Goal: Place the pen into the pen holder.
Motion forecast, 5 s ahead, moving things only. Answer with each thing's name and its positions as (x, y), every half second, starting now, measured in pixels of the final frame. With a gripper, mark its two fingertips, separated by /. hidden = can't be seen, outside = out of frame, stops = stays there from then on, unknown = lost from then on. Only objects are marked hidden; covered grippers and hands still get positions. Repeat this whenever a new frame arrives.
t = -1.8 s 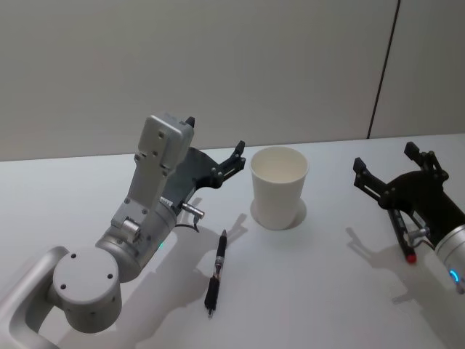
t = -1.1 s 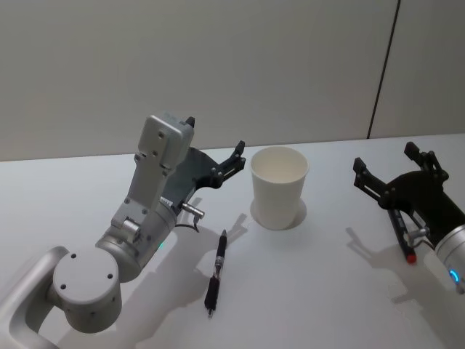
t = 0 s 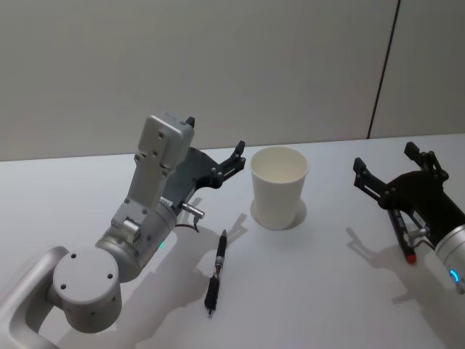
robot's right gripper: (357, 161)/(407, 146) (357, 160)/(406, 145) (359, 148)/(406, 132) (371, 150)/(415, 137) (374, 167)/(418, 157) (378, 187)/(423, 178) (383, 197)/(429, 188) (375, 205)/(420, 198) (369, 208)/(414, 201) (370, 208)/(410, 202) (380, 206)/(400, 204)

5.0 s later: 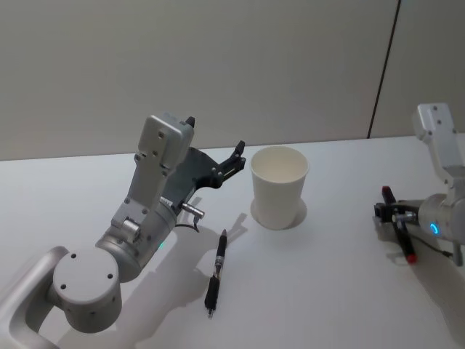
black marker with red ends: (399, 225) (399, 224) (399, 224) (399, 224) (394, 213) (382, 185) (365, 142) (343, 91) (304, 41) (275, 47) (278, 79)
robot's right gripper: (380, 206)/(400, 204) (386, 206)/(394, 205) (386, 206)/(394, 205) (386, 206)/(394, 205) (382, 201)/(391, 199) (370, 168)/(378, 167) (353, 123)/(362, 121) (337, 72)/(345, 70) (296, 18)/(305, 17) (268, 26)/(277, 24) (271, 59)/(279, 58)

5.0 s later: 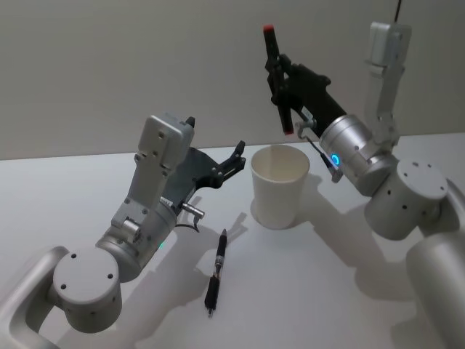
black marker with red ends: (278, 79) (276, 95) (274, 111) (271, 133) (266, 159) (265, 170) stops
robot's right gripper: (271, 59)/(279, 58) (262, 81)/(269, 80) (263, 92)/(270, 90) (267, 101)/(275, 100) (266, 104)/(277, 102) (256, 106)/(286, 100) (253, 102)/(294, 92) (306, 64)/(352, 47) (375, 34)/(429, 11) (395, 23)/outside (401, 19)/outside

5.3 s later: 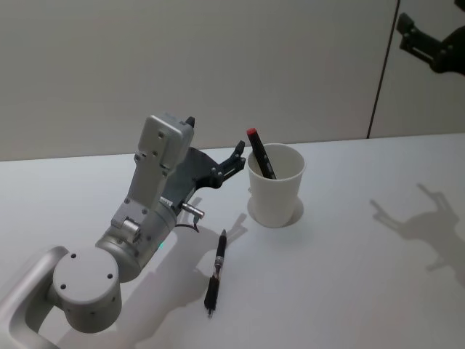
robot's left gripper: (193, 122)/(239, 146) (193, 122)/(239, 146) (193, 122)/(239, 146) (193, 122)/(239, 146) (193, 122)/(239, 146) (193, 122)/(239, 146) (193, 122)/(239, 146) (193, 124)/(240, 148) (197, 142)/(244, 163) (192, 171)/(240, 191) (190, 182)/(239, 201)

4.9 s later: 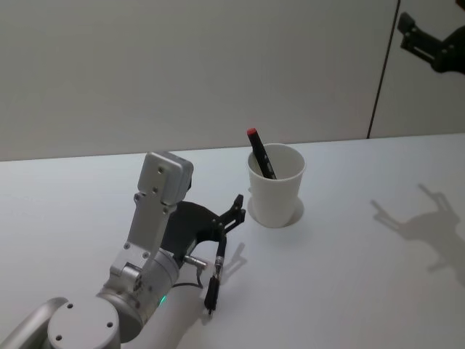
robot's left gripper: (190, 182)/(238, 201) (195, 195)/(242, 215) (196, 226)/(241, 247) (194, 237)/(239, 257) (194, 244)/(239, 264) (195, 248)/(241, 269) (195, 250)/(242, 270) (196, 252)/(243, 271) (196, 255)/(243, 273) (201, 256)/(240, 271) (211, 261)/(228, 268)

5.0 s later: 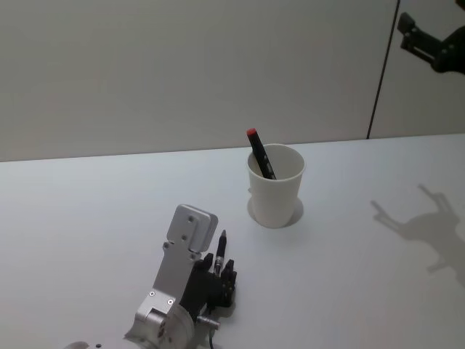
black ballpoint pen: (217, 273) (216, 270) (210, 260) (196, 228) (181, 182) (168, 124) (155, 64) (147, 27) (161, 34) (169, 28) (177, 23)
robot's left gripper: (211, 261)/(228, 268) (215, 264)/(222, 267) (211, 257)/(218, 260) (194, 227)/(201, 228) (177, 180)/(184, 181) (166, 126)/(174, 126) (151, 61)/(159, 61) (142, 29)/(150, 28) (162, 45)/(170, 46) (176, 58)/(184, 60) (174, 24)/(183, 26)
robot's right gripper: (404, 18)/outside (404, 18)/outside (404, 18)/outside (404, 18)/outside (404, 18)/outside (404, 18)/outside (397, 9)/outside outside outside outside outside

